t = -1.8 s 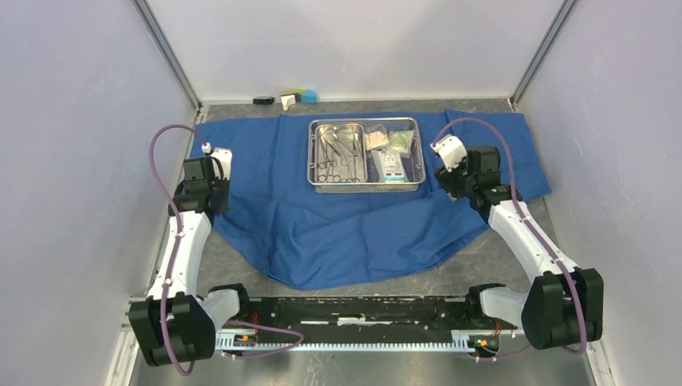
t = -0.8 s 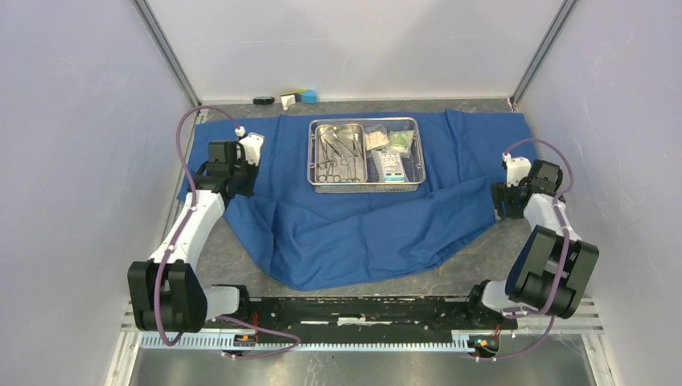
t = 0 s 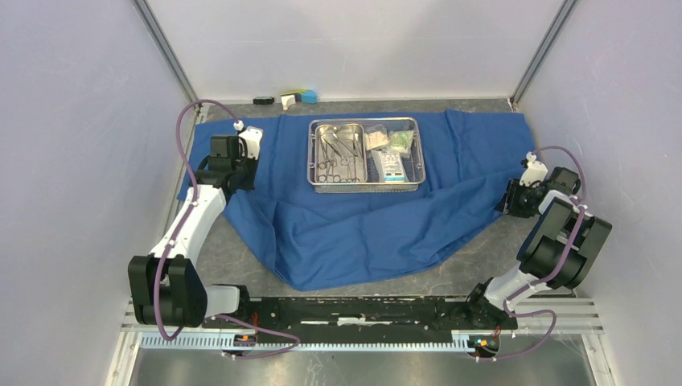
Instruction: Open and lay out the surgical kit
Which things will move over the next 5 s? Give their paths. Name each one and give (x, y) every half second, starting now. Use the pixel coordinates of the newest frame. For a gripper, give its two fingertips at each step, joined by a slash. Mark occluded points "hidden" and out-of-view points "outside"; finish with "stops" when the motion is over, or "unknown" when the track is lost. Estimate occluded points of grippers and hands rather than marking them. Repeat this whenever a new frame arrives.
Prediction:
robot's left gripper: (250, 177)/(250, 177) (249, 173)/(249, 173) (247, 172)/(247, 172) (248, 167)/(248, 167) (253, 164)/(253, 164) (253, 167)/(253, 167) (253, 168)/(253, 168) (253, 168)/(253, 168) (246, 165)/(246, 165) (230, 178)/(230, 178) (214, 208)/(214, 208)
robot's right gripper: (495, 206)/(503, 207) (498, 192)/(498, 192) (477, 160)/(480, 160) (476, 161)/(494, 159) (474, 197)/(496, 196) (462, 215)/(481, 217) (460, 206)/(475, 209) (466, 209)/(471, 210) (478, 213)/(478, 213) (509, 217)/(509, 217) (523, 238)/(523, 238)

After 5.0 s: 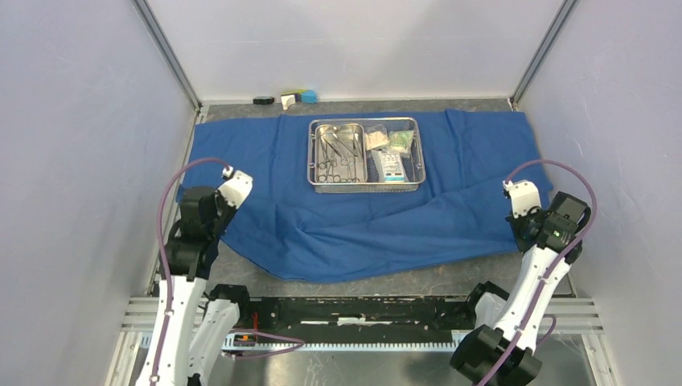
blue surgical drape: (364, 192) (370, 202) (375, 205) (377, 207) (378, 202) (377, 211) stops
robot's left gripper: (215, 206)/(215, 206) (198, 230)/(198, 230) (182, 233)/(182, 233) (175, 232)/(175, 232) (177, 225)/(177, 225) (179, 240)/(179, 240) (171, 227)/(182, 246) (164, 212)/(185, 242) (215, 176)/(241, 193) (243, 147)/(267, 148) (260, 142)/(280, 139)
robot's right gripper: (522, 237)/(522, 237) (519, 261)/(519, 261) (524, 277)/(524, 277) (533, 277)/(533, 277) (543, 271)/(543, 271) (536, 287)/(545, 267) (528, 260)/(542, 230) (482, 213)/(500, 186) (470, 181)/(498, 165) (452, 150)/(478, 143) (452, 131)/(475, 129)

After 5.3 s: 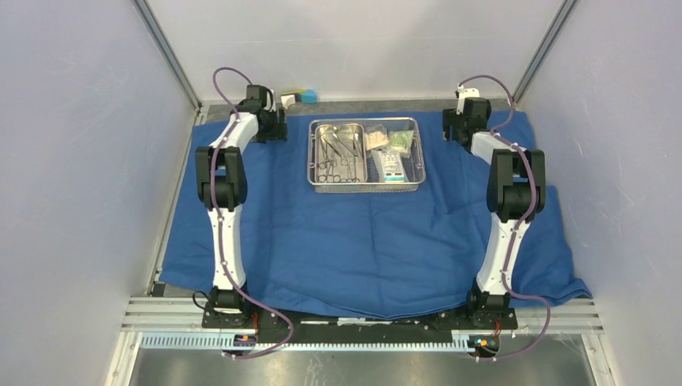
robot's left gripper: (266, 141)/(286, 139) (271, 142)/(279, 142) (275, 141)/(275, 141) (268, 141)/(288, 139) (270, 141)/(283, 141) (276, 141)/(276, 141) (275, 140)/(275, 140) (274, 139)/(274, 139) (272, 137)/(272, 137) (271, 131)/(271, 131) (268, 128)/(268, 128)
robot's right gripper: (449, 132)/(472, 130) (449, 136)/(469, 135) (453, 135)/(462, 135) (453, 135)/(462, 135) (453, 135)/(462, 135) (455, 135)/(460, 135) (457, 134)/(457, 134) (457, 131)/(457, 131) (456, 130)/(456, 130) (455, 129)/(455, 129) (451, 124)/(451, 124)

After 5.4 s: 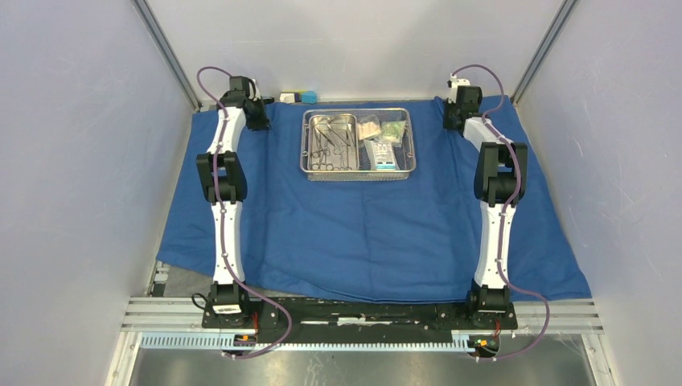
robot's left gripper: (267, 128)/(267, 128) (267, 127)/(267, 127) (267, 127)/(267, 127) (266, 127)/(266, 127) (259, 128)/(259, 128) (248, 123)/(248, 123) (231, 125)/(231, 125) (222, 130)/(237, 126) (228, 126)/(249, 123) (219, 137)/(241, 139) (215, 137)/(235, 141)
robot's right gripper: (451, 123)/(451, 123) (451, 123)/(451, 123) (450, 123)/(450, 123) (449, 123)/(449, 123) (443, 123)/(443, 123) (446, 123)/(446, 123) (450, 123)/(458, 123) (449, 124)/(474, 121) (453, 125)/(479, 120) (454, 131)/(480, 127) (468, 130)/(494, 128)

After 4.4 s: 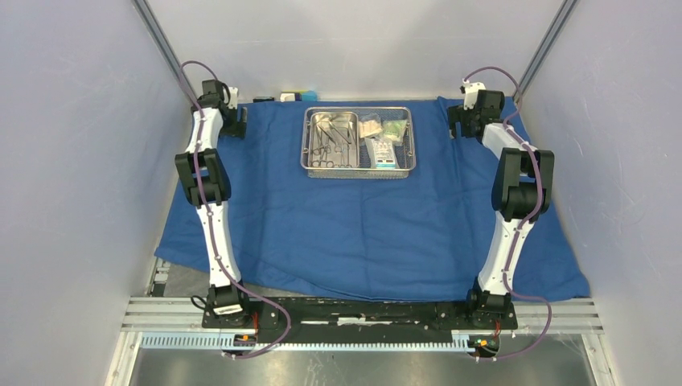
robot's left gripper: (221, 137)/(243, 138) (217, 137)/(237, 140) (208, 142)/(227, 145) (194, 150)/(214, 152) (194, 151)/(214, 153) (194, 151)/(214, 153) (194, 151)/(214, 153) (194, 152)/(214, 153) (194, 154)/(214, 155) (185, 154)/(207, 156) (177, 150)/(201, 151)
robot's right gripper: (453, 131)/(479, 127) (466, 127)/(493, 126) (472, 130)/(499, 128) (472, 135)/(499, 129) (469, 144)/(496, 136) (458, 123)/(485, 117) (462, 126)/(488, 119) (469, 131)/(495, 123) (470, 139)/(497, 132) (467, 143)/(493, 137) (471, 146)/(498, 140)

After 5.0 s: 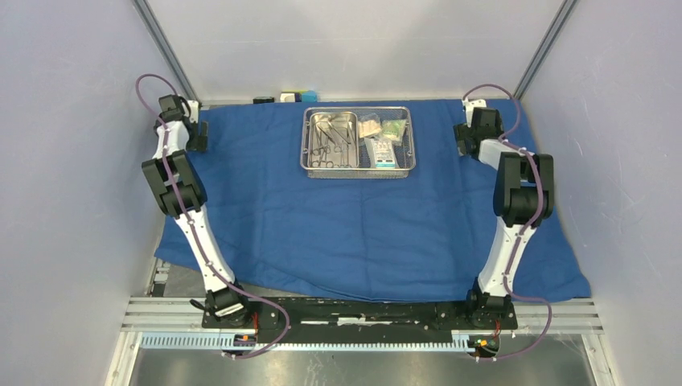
robot's left gripper: (178, 150)/(202, 151) (188, 146)/(216, 151) (241, 216)/(260, 233) (237, 239)/(254, 251) (224, 260)/(237, 269) (210, 274)/(221, 284) (195, 267)/(211, 280) (222, 241)/(238, 257) (252, 247)/(257, 269) (247, 246)/(251, 268) (244, 229)/(247, 252)
robot's right gripper: (471, 147)/(498, 141) (463, 143)/(492, 132) (453, 193)/(478, 176) (451, 204)/(475, 187) (452, 205)/(476, 187) (452, 206)/(476, 187) (451, 207)/(475, 188) (447, 223)/(462, 198) (467, 259)/(474, 230) (488, 279)/(493, 249) (491, 268)/(494, 237)

